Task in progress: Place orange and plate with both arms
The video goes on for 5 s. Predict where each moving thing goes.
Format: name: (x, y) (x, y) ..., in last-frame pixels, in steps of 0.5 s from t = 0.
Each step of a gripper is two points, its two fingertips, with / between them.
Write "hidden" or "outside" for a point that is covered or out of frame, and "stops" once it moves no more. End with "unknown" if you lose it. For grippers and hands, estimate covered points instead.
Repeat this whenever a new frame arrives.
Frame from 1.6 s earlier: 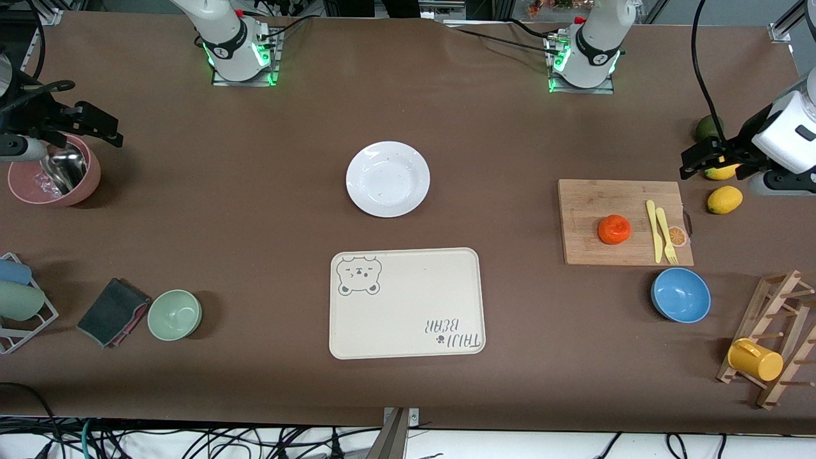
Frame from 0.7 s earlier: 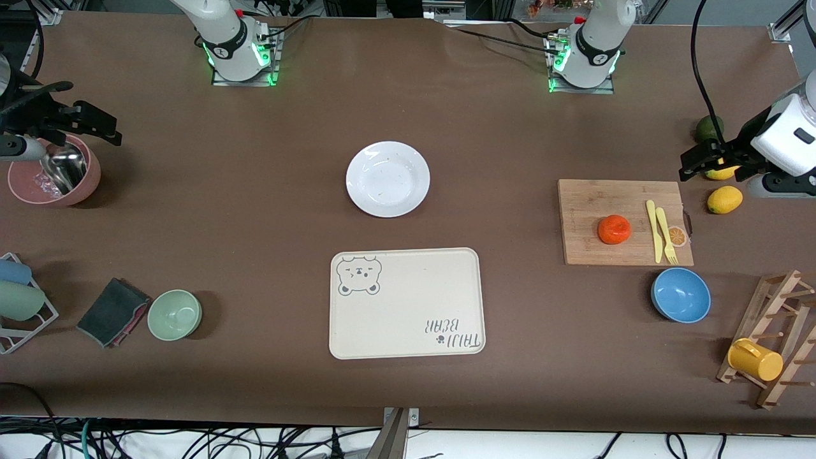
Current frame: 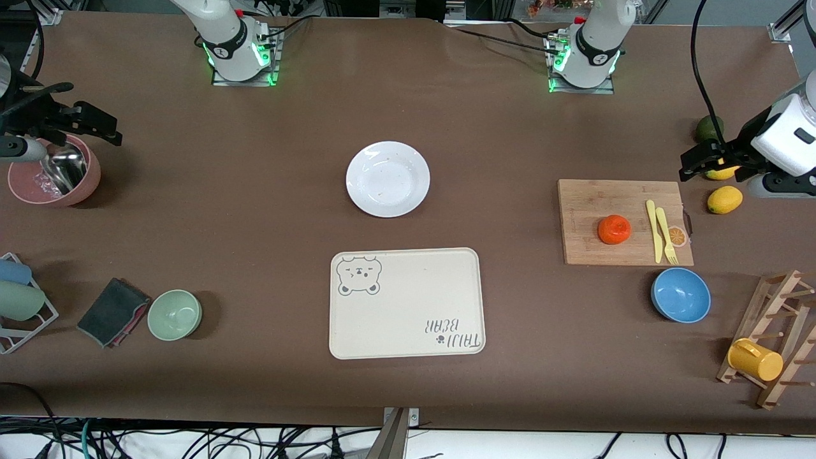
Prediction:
robot's left gripper: (683, 176)/(734, 176) (682, 176)/(733, 176) (681, 176)/(732, 177) (676, 178)/(726, 179) (715, 209)/(767, 206) (679, 244)/(719, 236) (639, 226)/(677, 220) (608, 237)/(643, 234) (600, 223)/(634, 221) stops

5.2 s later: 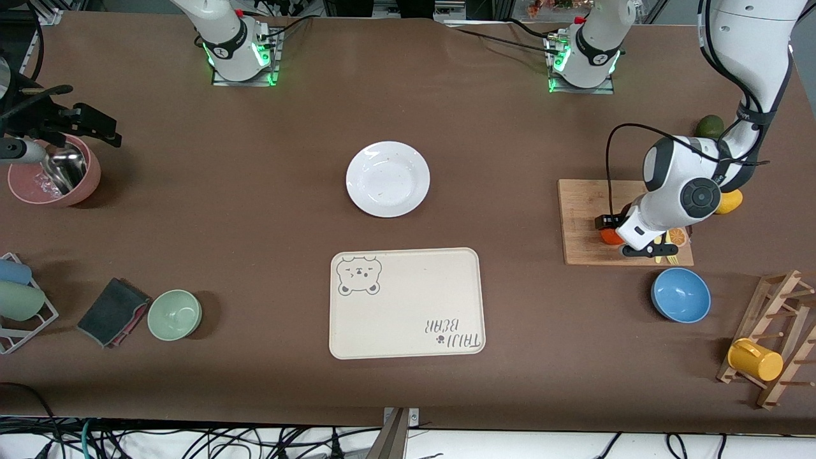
orange: (616, 229) hidden hidden hidden hidden hidden (386, 182) stops
robot's left gripper: (600, 226)/(625, 225) (580, 232)/(606, 229) (478, 208)/(502, 200) (402, 185)/(425, 175) (370, 176)/(392, 167) (369, 184)/(398, 172) (403, 199)/(434, 183) (510, 240)/(544, 226) (611, 243)/(649, 239) (660, 220)/(703, 222) (678, 202)/(725, 204)
robot's right gripper: (66, 142)/(117, 142) (65, 143)/(116, 142) (63, 142)/(114, 143) (61, 142)/(112, 143) (60, 142)/(111, 143) (60, 142)/(111, 143) (55, 142)/(106, 143) (78, 157)/(126, 157) (100, 157)/(148, 155) (181, 177)/(217, 172) (270, 188)/(297, 183)

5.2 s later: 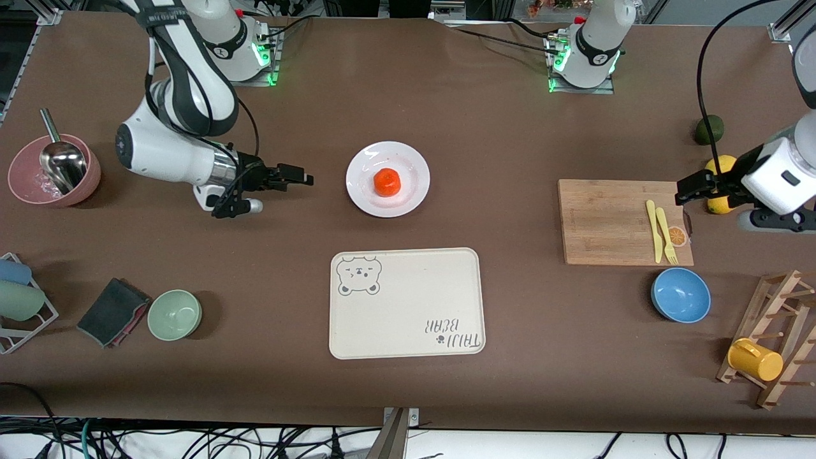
orange: (386, 182) (386, 182) (386, 182) (386, 182) (386, 182) (386, 182) (386, 183) (389, 190) (391, 197) (390, 220) (384, 266)
white plate: (388, 179) (388, 179) (388, 179) (388, 179) (388, 179) (388, 179) (388, 179) (390, 186) (392, 193) (390, 215) (385, 259)
robot's left gripper: (678, 199)/(726, 202) (674, 172)/(724, 175) (679, 170)/(729, 173) (680, 170)/(731, 173) (681, 170)/(732, 173) (681, 170)/(732, 173) (684, 170)/(735, 173) (680, 173)/(731, 176) stops
robot's right gripper: (288, 188)/(312, 181) (316, 198)/(332, 187) (336, 196)/(351, 184) (343, 194)/(357, 183) (350, 192)/(361, 184) (351, 190)/(360, 184) (356, 187)/(363, 183) (359, 186)/(360, 185) (360, 186)/(361, 185) (364, 213)/(365, 213) (360, 266)/(360, 266)

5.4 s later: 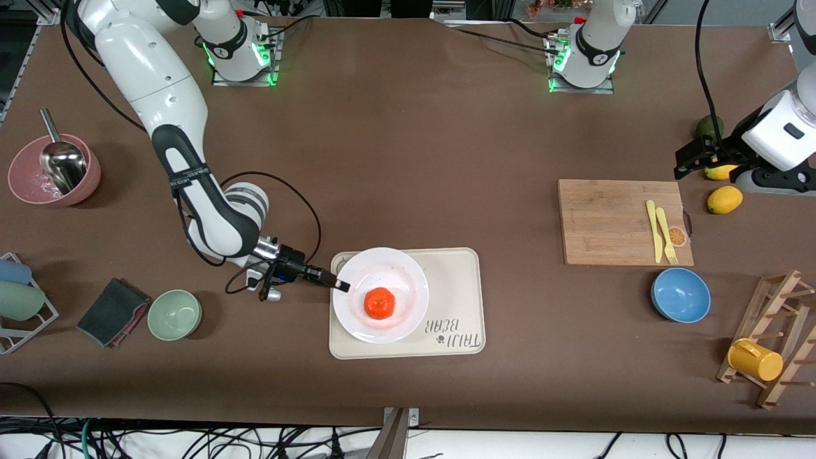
orange: (379, 303) (393, 296) (404, 299) stops
white plate: (380, 295) (394, 288) stops
robot's right gripper: (350, 288)/(350, 288) (363, 282)/(364, 282) (362, 283)/(365, 283) (344, 288)/(352, 286) (309, 265)/(326, 253) (229, 227)/(252, 205) (144, 205)/(176, 180) (76, 162)/(122, 148) (62, 127)/(116, 121) (56, 136)/(108, 132) (43, 135)/(95, 133)

